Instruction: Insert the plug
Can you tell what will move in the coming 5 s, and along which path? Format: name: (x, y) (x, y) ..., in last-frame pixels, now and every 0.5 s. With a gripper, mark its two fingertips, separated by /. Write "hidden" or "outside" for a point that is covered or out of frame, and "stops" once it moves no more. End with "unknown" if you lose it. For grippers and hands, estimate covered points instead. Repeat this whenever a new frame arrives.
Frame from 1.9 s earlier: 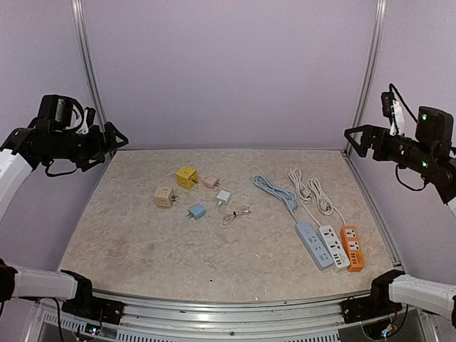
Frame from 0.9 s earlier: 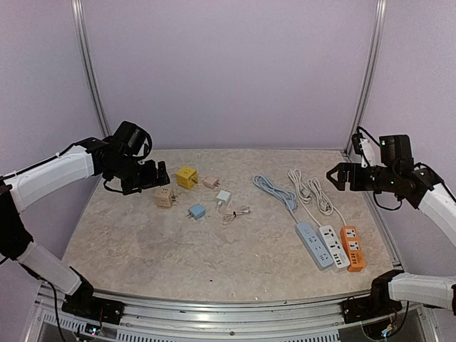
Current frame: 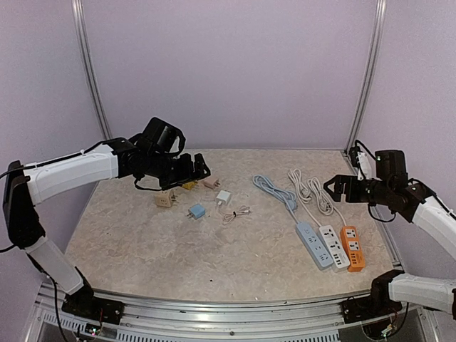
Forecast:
white charger with cable: (224, 198) (224, 198) (224, 198) (224, 198) hidden (224, 197) (224, 195) hidden hidden hidden (216, 173)
small pink plug: (211, 182) (211, 182) (211, 182) hidden hidden hidden hidden hidden hidden (194, 173) (194, 173)
robot's left gripper: (183, 181)/(209, 173) (174, 181)/(200, 173) (179, 192)/(204, 183) (204, 196)/(232, 194) (201, 202)/(228, 206) (203, 200)/(223, 201) (215, 196)/(234, 197) (218, 196)/(228, 197) (212, 181)/(221, 180) (205, 175)/(224, 170) (208, 168)/(229, 159)
robot's right gripper: (325, 185)/(347, 187) (324, 188)/(347, 189) (314, 198)/(337, 198) (297, 217)/(320, 212) (298, 216)/(322, 210) (299, 214)/(323, 208) (301, 212)/(326, 207) (301, 213)/(326, 208) (300, 213)/(325, 207) (296, 221)/(320, 215) (287, 221)/(310, 212)

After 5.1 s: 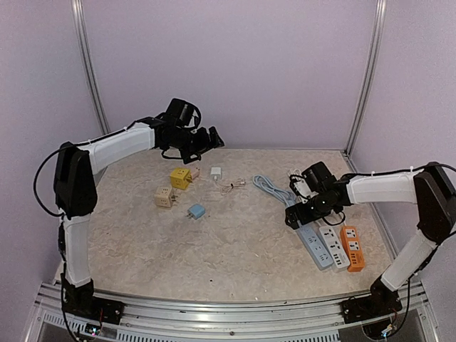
blue power strip: (314, 245) (314, 245) (313, 245) (312, 253) (311, 261) (309, 268) (286, 264) (273, 259) stops
robot's left gripper: (202, 157)/(223, 145) (175, 181)/(200, 170) (161, 183)/(187, 171) (163, 182)/(188, 170) (159, 180)/(184, 168) (159, 179)/(184, 167) (153, 186)/(178, 174) (146, 188)/(170, 175) (156, 188)/(180, 176) (159, 180)/(184, 170) (163, 194)/(188, 187)
robot's right gripper: (286, 223)/(309, 213) (278, 215)/(300, 205) (276, 209)/(290, 202) (271, 221)/(278, 216) (264, 235)/(270, 228) (251, 257)/(256, 248) (222, 257)/(224, 248) (220, 265)/(226, 237) (243, 249)/(257, 220) (251, 239)/(267, 212) (259, 246)/(276, 220)

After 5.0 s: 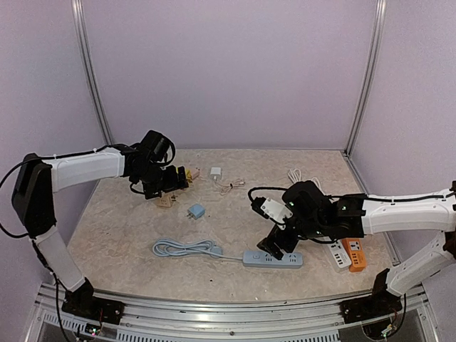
blue power strip: (273, 259) (273, 259) (273, 259) (273, 259) (273, 259) (272, 258) (263, 239) (256, 229) stops
robot's left gripper: (162, 193)/(188, 186) (171, 199)/(197, 194) (168, 195)/(196, 192) (162, 191)/(191, 190) (163, 180)/(191, 177) (163, 184)/(191, 180) (169, 193)/(195, 190) (174, 196)/(201, 195) (182, 199)/(207, 205) (150, 179)/(174, 174) (149, 188)/(171, 183)
robot's right gripper: (259, 246)/(276, 220) (265, 258)/(282, 234) (265, 259)/(285, 237) (272, 260)/(296, 242) (279, 268)/(304, 251) (280, 268)/(305, 251) (272, 245)/(296, 228) (265, 232)/(288, 216) (281, 215)/(307, 200) stops

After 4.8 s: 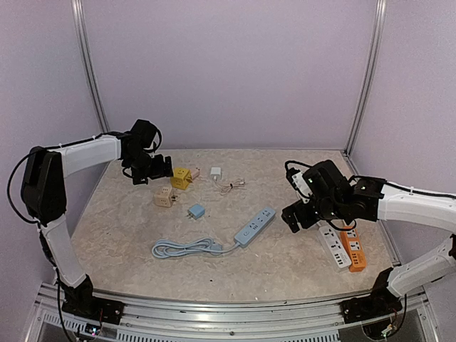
beige cube plug adapter: (165, 197) (165, 197) (165, 197) (165, 197) (166, 196) (172, 191) (193, 184) (221, 182) (239, 179) (258, 175) (265, 175)
robot's left gripper: (148, 181)/(172, 175) (149, 195)/(171, 191) (154, 198)/(172, 194) (161, 193)/(172, 190) (160, 195)/(173, 192) (161, 189)/(174, 185) (188, 182)/(201, 179) (214, 180)/(225, 176) (232, 180)/(241, 175) (251, 175)/(257, 168) (263, 178)/(267, 170)
robot's right gripper: (284, 216)/(309, 201) (282, 213)/(308, 198) (282, 213)/(308, 198) (282, 213)/(308, 197) (283, 213)/(308, 197) (281, 214)/(306, 197) (277, 214)/(299, 193) (275, 202)/(295, 177) (270, 204)/(286, 173) (269, 209)/(283, 173) (268, 204)/(281, 172)

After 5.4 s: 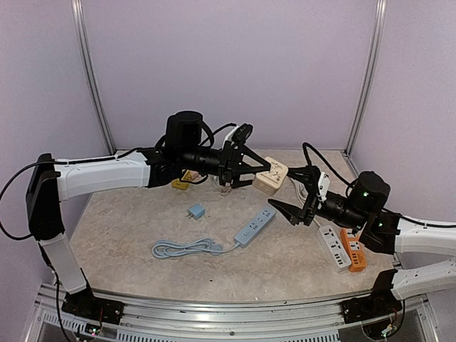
beige cube plug adapter: (270, 176) (271, 176) (269, 184) (269, 190) (269, 196) (268, 202) stops
robot's left gripper: (266, 178)/(269, 168) (267, 180)/(270, 170) (265, 183)/(272, 166) (244, 176)/(259, 163) (236, 178)/(260, 174) (246, 195)/(271, 193) (251, 199)/(275, 198) (254, 203)/(274, 202) (257, 204)/(271, 204) (258, 206)/(272, 205) (256, 200)/(266, 197)
robot's right gripper: (269, 201)/(282, 171) (269, 193)/(279, 174) (269, 200)/(277, 180) (269, 206)/(278, 188) (270, 212)/(279, 196) (269, 214)/(278, 198) (268, 213)/(277, 198) (267, 215)/(276, 200) (266, 216)/(274, 201) (267, 217)/(276, 202) (276, 208)/(290, 178)

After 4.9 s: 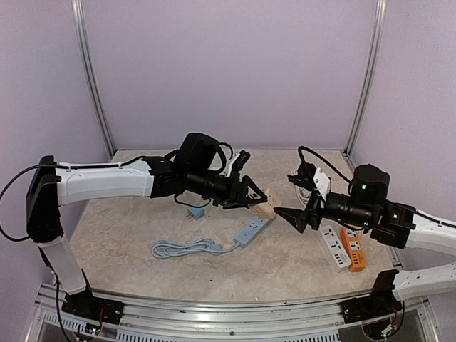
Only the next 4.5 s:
beige cube plug adapter: (266, 204) (266, 185) (270, 185) (272, 186) (273, 188) (273, 189) (276, 170) (284, 185) (300, 182) (316, 170)
robot's left gripper: (255, 203)/(265, 200) (253, 181)/(257, 185) (257, 181)/(257, 191) (258, 179)/(258, 190) (259, 182)/(259, 193) (260, 182)/(260, 193) (226, 179)/(240, 194) (227, 203)/(250, 216) (235, 209)/(258, 221) (245, 201)/(268, 213)
robot's right gripper: (274, 210)/(289, 180) (289, 202)/(301, 175) (282, 197)/(283, 178) (274, 199)/(272, 185) (274, 200)/(269, 183) (272, 195)/(268, 185) (274, 174)/(278, 164) (279, 186)/(291, 180) (293, 186)/(307, 183) (309, 172)/(324, 169)

